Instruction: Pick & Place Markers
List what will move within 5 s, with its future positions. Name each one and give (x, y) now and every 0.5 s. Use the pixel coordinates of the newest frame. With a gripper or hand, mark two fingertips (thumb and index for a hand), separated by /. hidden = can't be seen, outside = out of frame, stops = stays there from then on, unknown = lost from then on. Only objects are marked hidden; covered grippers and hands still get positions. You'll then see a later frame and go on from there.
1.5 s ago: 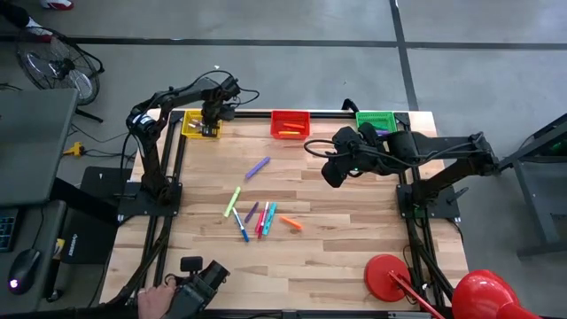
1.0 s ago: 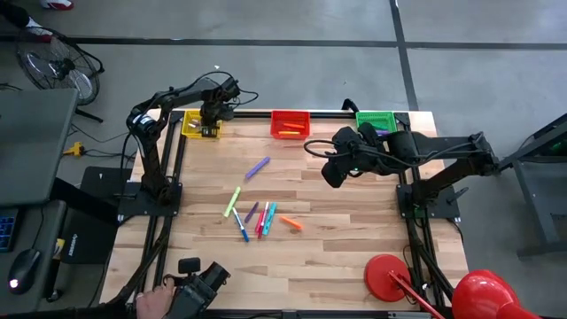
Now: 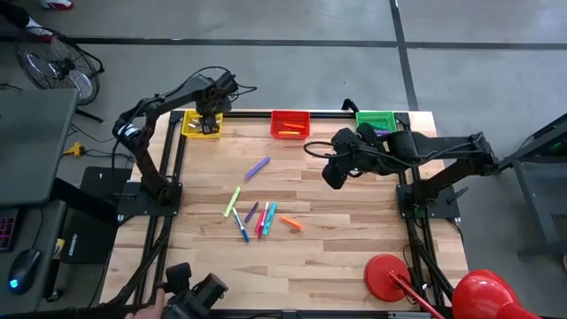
purple marker: (257, 167) (257, 167) (257, 167) (257, 167) (257, 167) (257, 167) (259, 169) (264, 171) (279, 174) (294, 177) (308, 180)
robot's left gripper: (203, 109)/(204, 118) (215, 115)/(218, 123) (242, 144)/(246, 151) (248, 151)/(256, 159) (248, 163)/(256, 173) (248, 170)/(256, 180) (251, 174)/(255, 180) (253, 176)/(255, 179) (257, 175)/(258, 177) (278, 179)/(279, 181) (308, 186)/(309, 189)
robot's right gripper: (326, 155)/(333, 147) (331, 158)/(337, 149) (335, 163)/(342, 155) (332, 185)/(338, 176) (329, 199)/(334, 190) (337, 198)/(343, 190) (342, 200)/(348, 191) (342, 197)/(348, 189) (343, 203)/(350, 196) (333, 212)/(339, 206) (327, 205)/(331, 199)

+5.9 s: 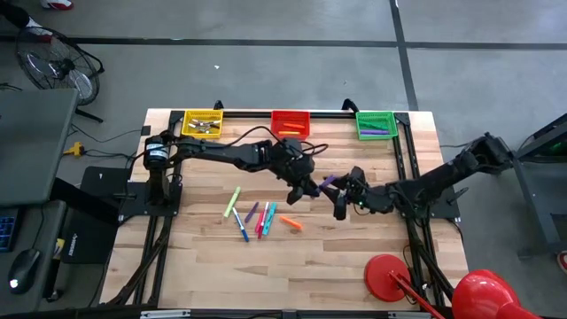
purple marker: (323, 186) (325, 185) (326, 184) (326, 184) (327, 185) hidden hidden (376, 131) (367, 128) hidden hidden
robot's left gripper: (319, 193)/(319, 195) (320, 193)/(320, 195) (321, 193)/(321, 196) (318, 193)/(317, 200) (298, 177)/(298, 185) (287, 169)/(286, 177) (267, 164)/(266, 174) (261, 170)/(260, 180) (259, 172)/(257, 182) stops
robot's right gripper: (319, 186)/(323, 179) (314, 180)/(316, 176) (314, 181)/(315, 180) (315, 182)/(315, 181) (315, 181)/(316, 179) (323, 153)/(324, 152) (339, 145)/(340, 143) (363, 132)/(364, 131) (359, 126)/(360, 126) (364, 118)/(366, 119) (380, 112)/(381, 113)

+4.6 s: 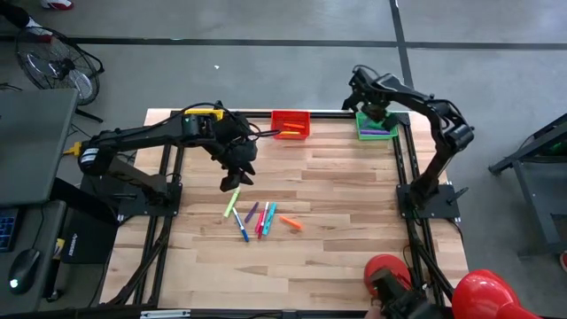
robot's left gripper: (254, 174)/(252, 183) (255, 173)/(253, 182) (255, 173)/(253, 182) (255, 173)/(253, 182) (255, 173)/(253, 182) (255, 173)/(253, 182) (255, 173)/(253, 182) (252, 167)/(251, 177) (250, 163)/(250, 172) (246, 167)/(247, 176) (231, 172)/(232, 179)
robot's right gripper: (371, 118)/(372, 119) (384, 114)/(385, 116) (381, 124)/(382, 126) (380, 122)/(381, 124) (379, 119)/(380, 124) (375, 115)/(379, 121) (366, 109)/(372, 113) (348, 116)/(356, 115) (321, 151)/(327, 147) (310, 186)/(313, 179) (300, 221)/(302, 213)

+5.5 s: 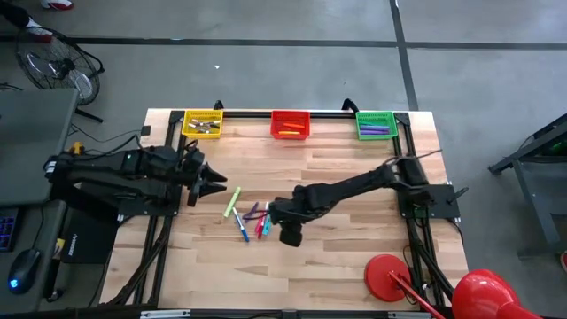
orange marker: hidden (291, 222) (291, 222) (291, 222) hidden hidden hidden hidden hidden (295, 126) (294, 125)
hand on the right: outside outside outside outside outside outside outside outside outside (307, 315)/(320, 306) (307, 305)/(318, 293)
robot's left gripper: (227, 180)/(226, 188) (225, 188)/(224, 197) (224, 190)/(223, 198) (224, 190)/(223, 198) (223, 190)/(222, 198) (223, 190)/(222, 198) (222, 191)/(221, 199) (222, 191)/(222, 199) (222, 190)/(222, 198) (223, 182)/(224, 190) (223, 177)/(225, 183)
robot's right gripper: (288, 224)/(291, 216) (289, 224)/(292, 217) (285, 223)/(288, 215) (290, 225)/(293, 218) (293, 231)/(295, 225) (292, 230)/(293, 229) (293, 224)/(293, 223) (293, 206)/(293, 205) (290, 162)/(290, 161) (294, 123)/(294, 122) (287, 111)/(287, 111)

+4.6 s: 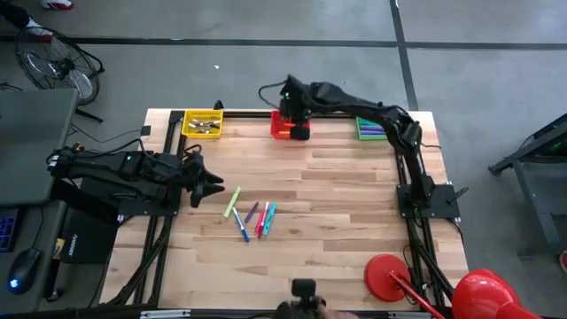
hand on the right: (307, 315)/(320, 306) (307, 302)/(318, 290) (308, 302)/(320, 289) (309, 301)/(322, 288) (309, 302)/(322, 288) (306, 307)/(318, 295) (303, 312)/(315, 300) outside outside outside outside
robot's left gripper: (223, 181)/(225, 188) (223, 176)/(226, 182) (223, 173)/(226, 179) (223, 173)/(226, 179) (223, 173)/(226, 179) (223, 174)/(226, 179) (222, 177)/(225, 182) (223, 183)/(224, 189) (222, 188)/(223, 194) (221, 191)/(221, 198) (221, 194)/(220, 201)
robot's right gripper: (293, 119)/(293, 118) (287, 114)/(287, 113) (292, 121)/(292, 120) (291, 122)/(292, 120) (291, 124)/(292, 122) (293, 126)/(294, 122) (282, 129)/(283, 123) (273, 164)/(270, 157) (263, 187)/(268, 181) (266, 204)/(274, 202) (263, 215)/(277, 213)

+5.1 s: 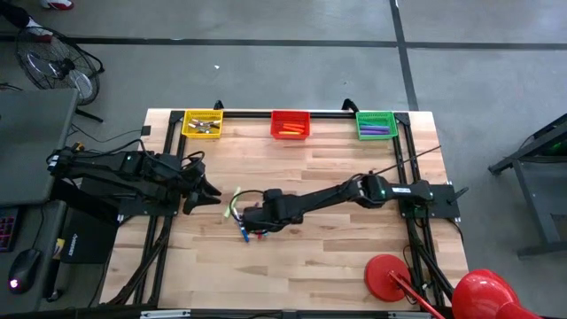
teal marker: (269, 219) (270, 219) (270, 219) (272, 222) hidden hidden hidden hidden (286, 224) (304, 194) (307, 158)
robot's right gripper: (264, 215)/(278, 214) (268, 210)/(283, 211) (270, 212)/(285, 213) (273, 224)/(287, 225) (275, 234)/(289, 235) (284, 235)/(291, 235) (288, 235)/(291, 234) (290, 235)/(292, 233) (291, 223)/(293, 221) (308, 196)/(309, 194) (312, 162)/(314, 160)

